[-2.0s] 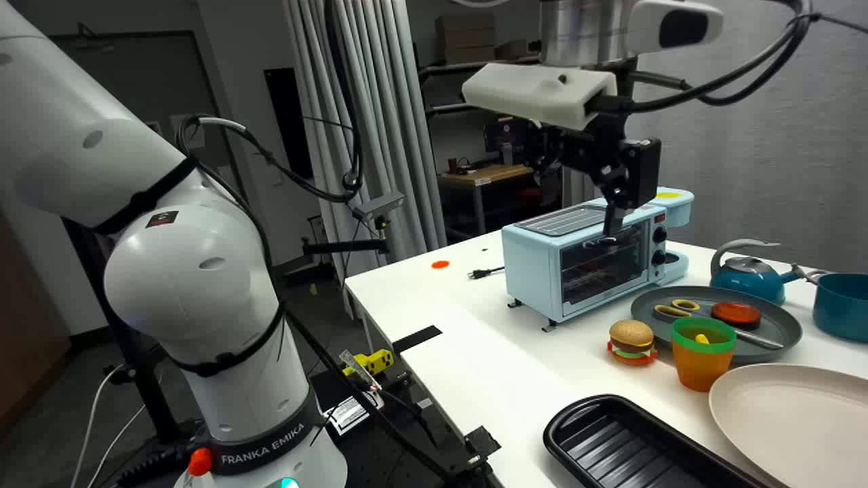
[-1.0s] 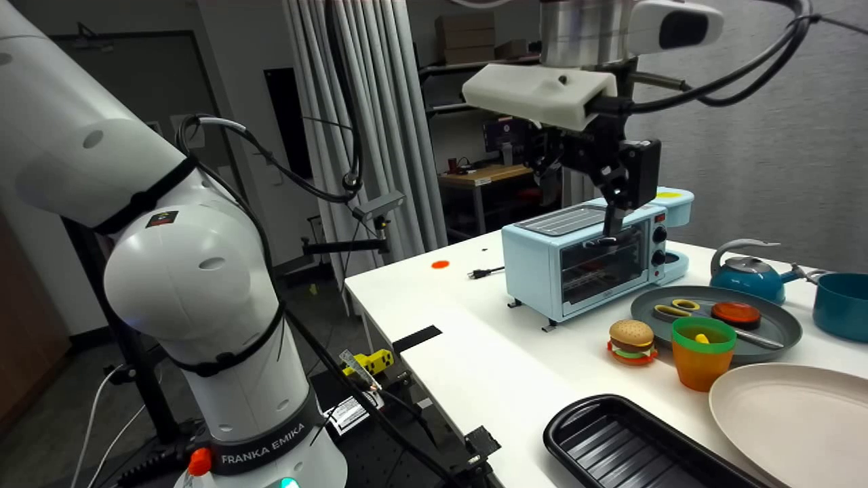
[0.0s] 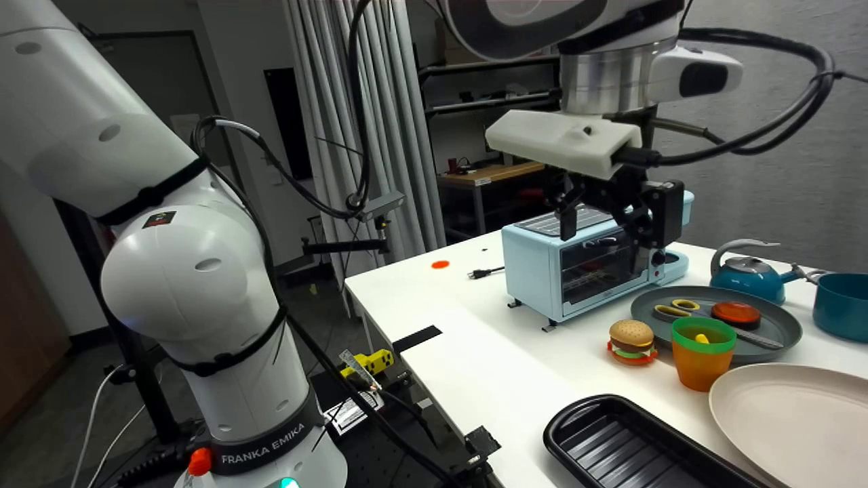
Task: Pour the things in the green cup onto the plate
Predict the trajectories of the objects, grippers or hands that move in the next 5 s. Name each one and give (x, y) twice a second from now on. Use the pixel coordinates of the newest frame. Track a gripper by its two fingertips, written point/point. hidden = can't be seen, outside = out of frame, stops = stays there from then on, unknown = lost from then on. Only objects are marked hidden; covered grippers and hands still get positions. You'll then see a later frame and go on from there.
gripper: (635, 269)/(572, 240) (694, 301)/(622, 274) (711, 316)/(637, 288) (712, 315)/(638, 287) (693, 316)/(625, 288) (680, 335)/(623, 302) (682, 336)/(634, 301) (697, 347)/(650, 311) (705, 358)/(659, 321) (714, 357)/(668, 322) (720, 359)/(675, 325)

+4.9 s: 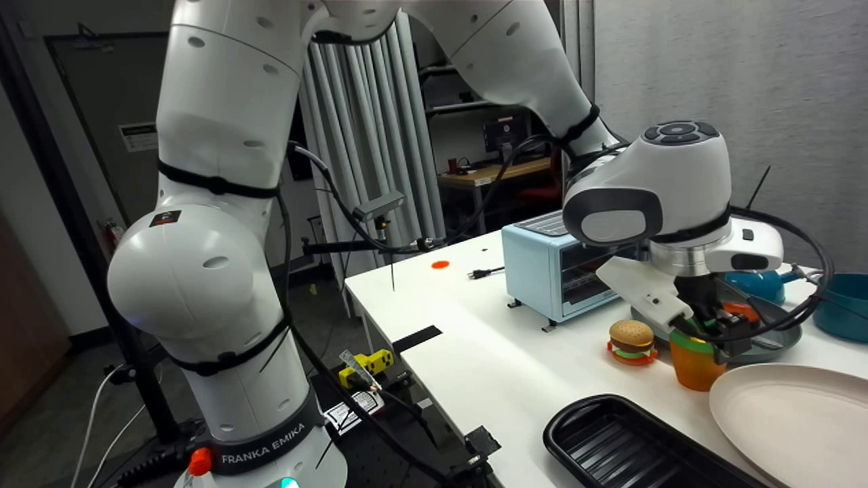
nested green and orange cups: (700, 354) (701, 354) (709, 338) (726, 297) (752, 289) (773, 286) (773, 286) (789, 277) (792, 267) (802, 247) (817, 222)
yellow toy fry: (700, 346) (701, 346) hidden hidden (756, 277) (784, 274) hidden hidden hidden hidden hidden
gripper: (720, 359)/(675, 325) (723, 358)/(682, 328) (728, 342)/(688, 312) (749, 298)/(709, 267) (780, 301)/(745, 259) (799, 308)/(782, 255) (789, 318)/(794, 264) (792, 313)/(822, 263) (783, 313)/(831, 270) (789, 272)/(848, 230) (804, 246)/outside

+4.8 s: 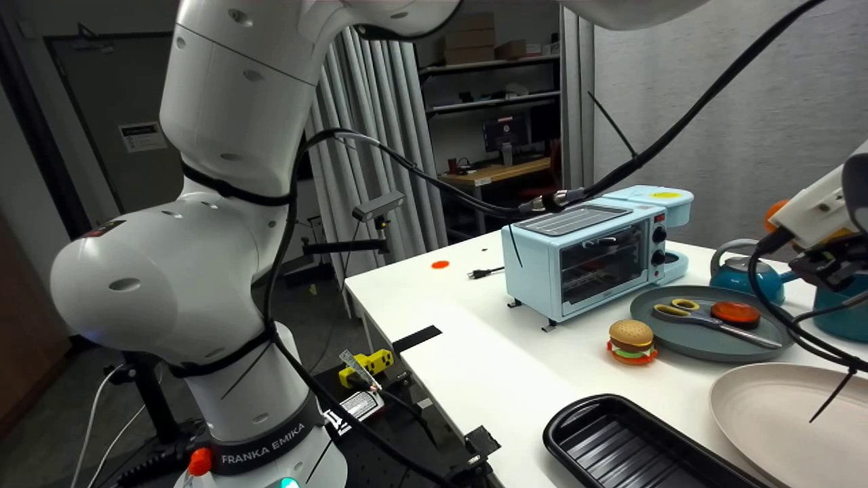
nested green and orange cups: (812, 229) (825, 212) (825, 203) (823, 195) (821, 188) (826, 174) (821, 179) (804, 207) (782, 251) (768, 291) (774, 319)
gripper: (799, 254)/(865, 213) (810, 235)/outside (806, 222)/outside (802, 222)/outside (796, 216)/outside (802, 203)/outside (800, 202)/outside (780, 240)/(841, 192) (767, 288)/(800, 233) (774, 327)/(778, 265) (792, 357)/(774, 292)

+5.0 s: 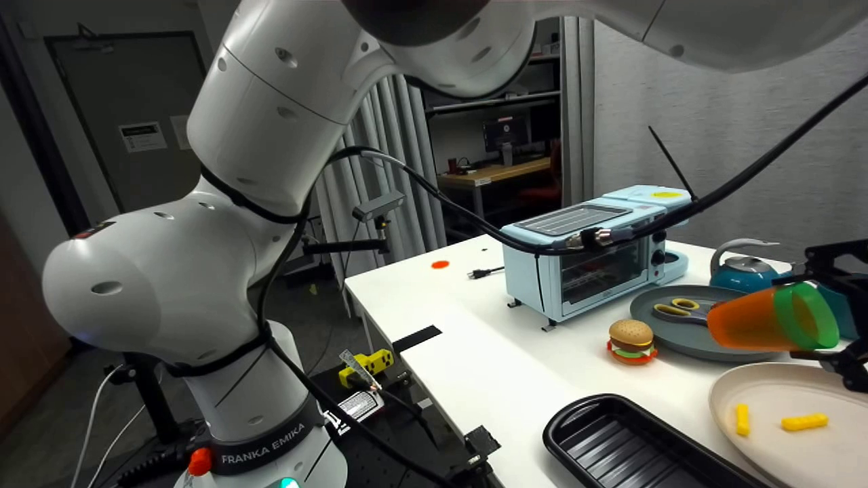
nested green and orange cups: (774, 319) (790, 340) (796, 324) (801, 304) (791, 282) (738, 254) (685, 225) (679, 292) (677, 328) (675, 349) (673, 366)
gripper: (792, 357)/(774, 292) (815, 379)/(780, 313) (863, 403)/(806, 339) outside/(831, 358) (813, 270)/(751, 238) (709, 171)/(660, 155) (706, 206)/(655, 191) (710, 294)/(657, 269) (706, 333)/(655, 303) (708, 371)/(657, 339) (700, 368)/(651, 339)

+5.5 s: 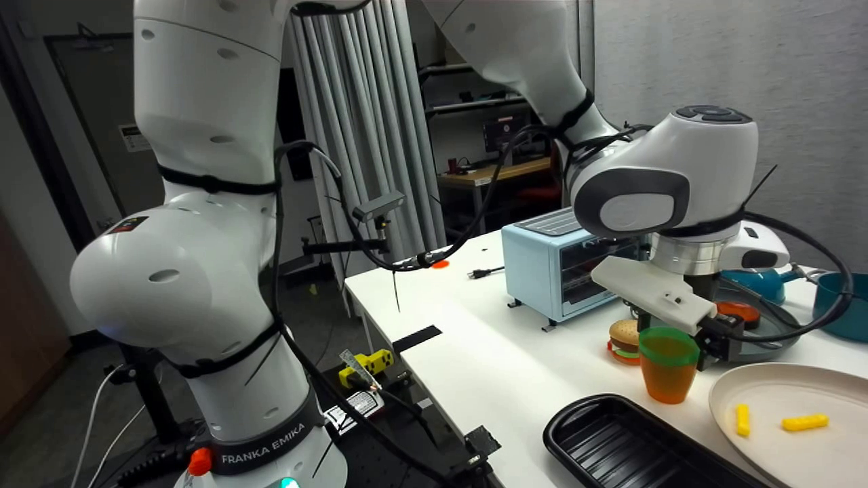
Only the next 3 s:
gripper: (700, 365)/(644, 332) (710, 312)/(651, 286) (719, 256)/(655, 238) (749, 237)/(677, 221) stops

